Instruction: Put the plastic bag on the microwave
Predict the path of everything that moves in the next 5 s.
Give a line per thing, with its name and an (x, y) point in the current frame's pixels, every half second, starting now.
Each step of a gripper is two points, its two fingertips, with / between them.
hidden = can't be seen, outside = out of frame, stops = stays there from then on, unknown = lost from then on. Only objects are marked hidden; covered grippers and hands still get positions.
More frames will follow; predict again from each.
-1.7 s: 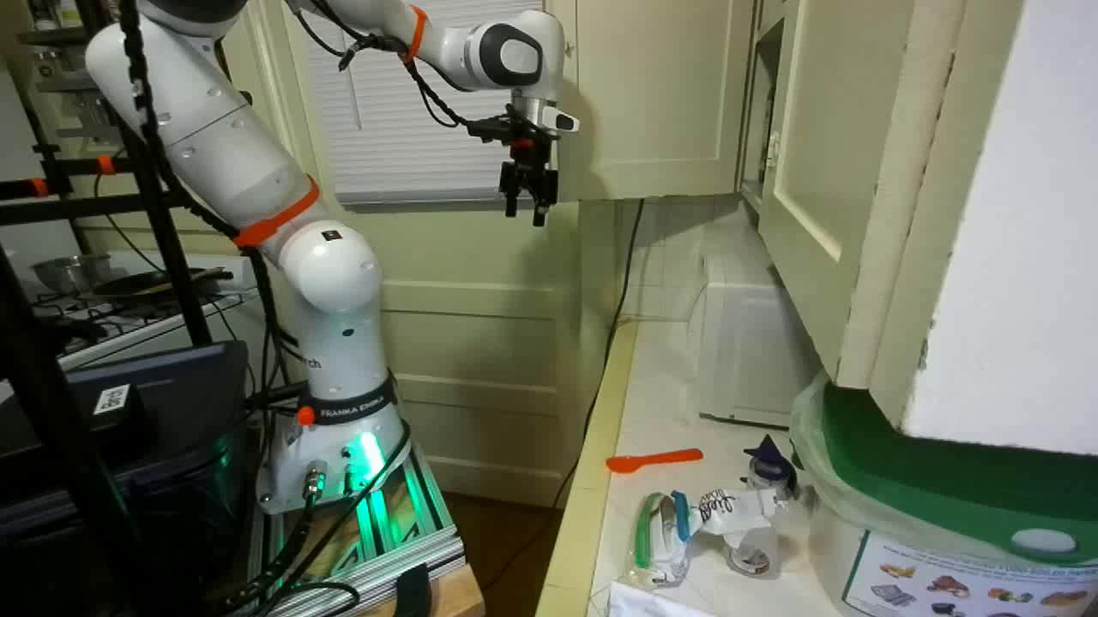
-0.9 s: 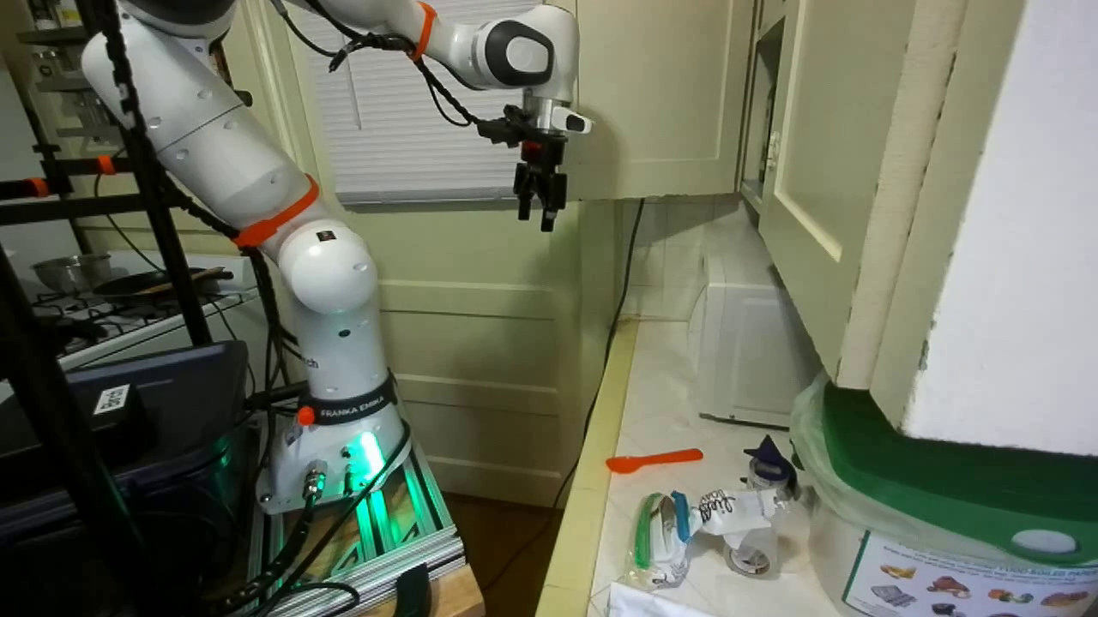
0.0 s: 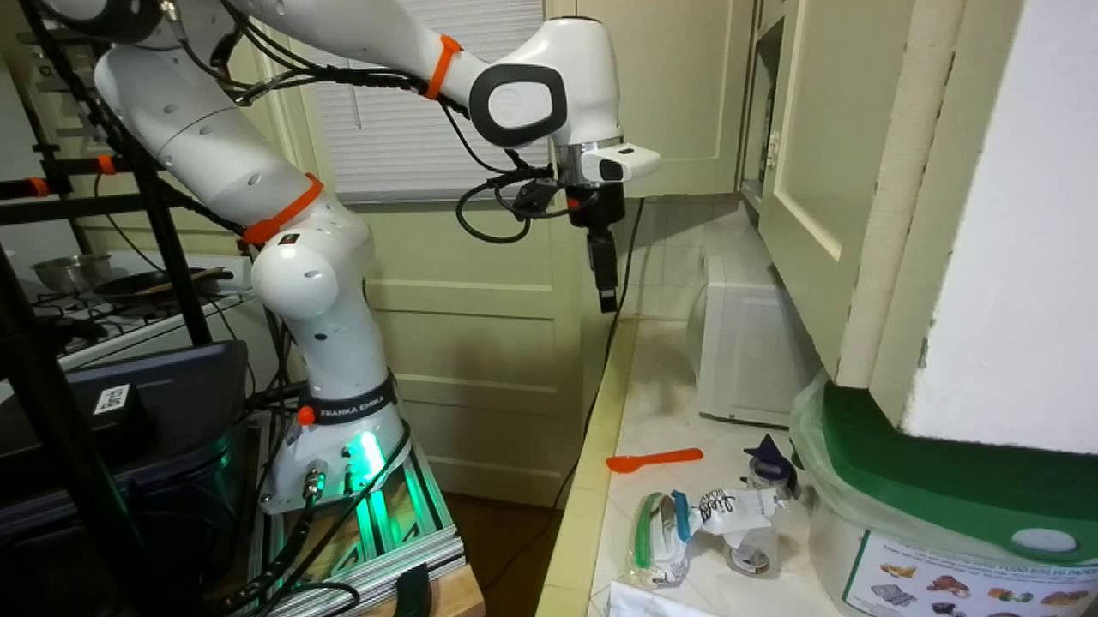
plastic bag with blue clip: (695, 526) (695, 526) (695, 526) (695, 526) (695, 526) (695, 526) (691, 516) (687, 507) (681, 480) (669, 402) (660, 328)
gripper: (611, 313)/(605, 290) (620, 375)/(623, 344) (621, 389)/(626, 356) (620, 439)/(631, 402) (684, 485)/(692, 441) (716, 519)/(722, 471) (717, 527)/(719, 504) (708, 508)/(708, 506) (694, 464)/(693, 463) (677, 382)/(677, 381) (672, 302)/(672, 301)

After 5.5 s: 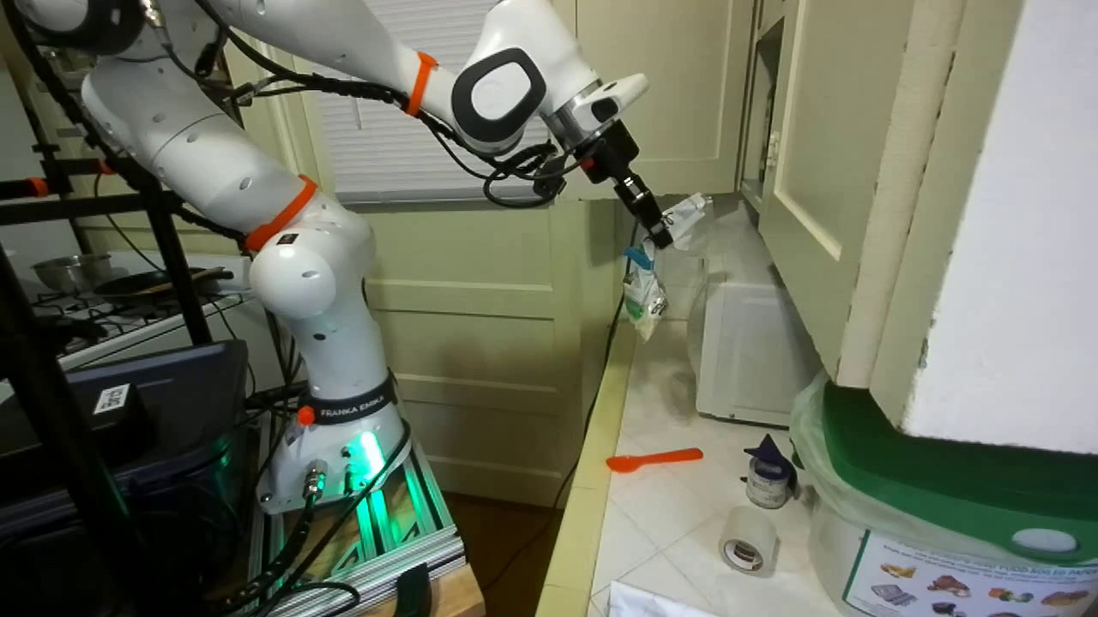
plastic bag with blue clip: (657, 269) (677, 246) (697, 223) (710, 213) (718, 210) (723, 213) (731, 222) (739, 232) stops
gripper: (667, 246)/(666, 246) (672, 240)/(671, 239) (707, 191)/(706, 191) (723, 174)/(723, 173) (727, 180)/(726, 180) (724, 182)/(723, 181) (737, 193)/(736, 192) (750, 195)/(750, 194) (753, 206)/(745, 188) (724, 220)/(709, 186) (736, 225)/(720, 197)

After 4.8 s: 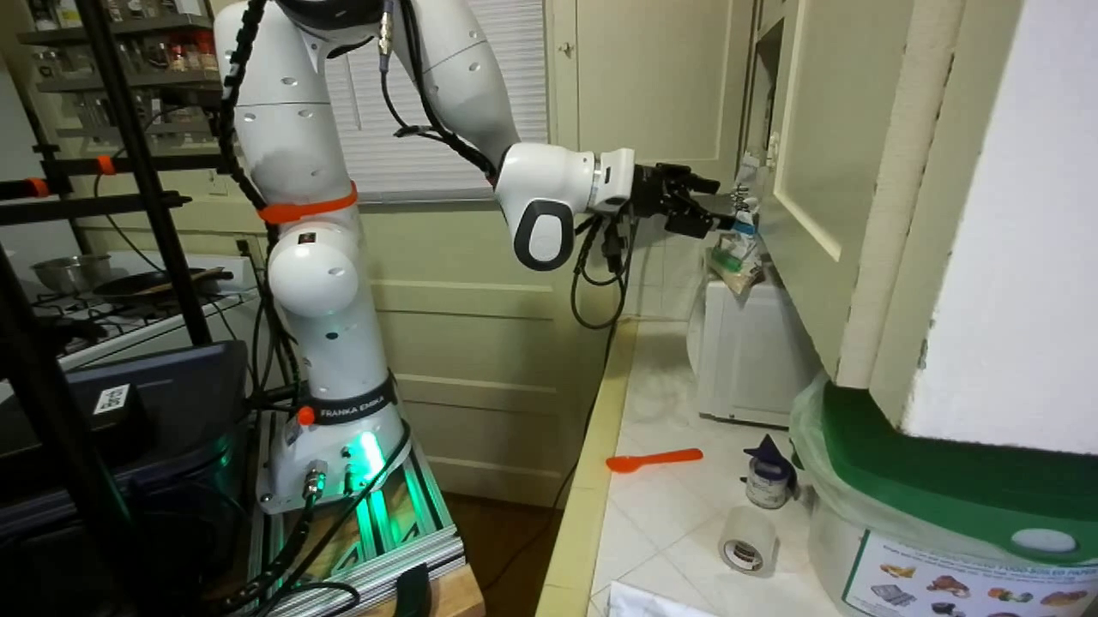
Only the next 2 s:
gripper: (731, 221)/(716, 189) (734, 232)/(717, 208) (717, 229)/(700, 207) (700, 223)/(683, 206) (694, 221)/(677, 206)

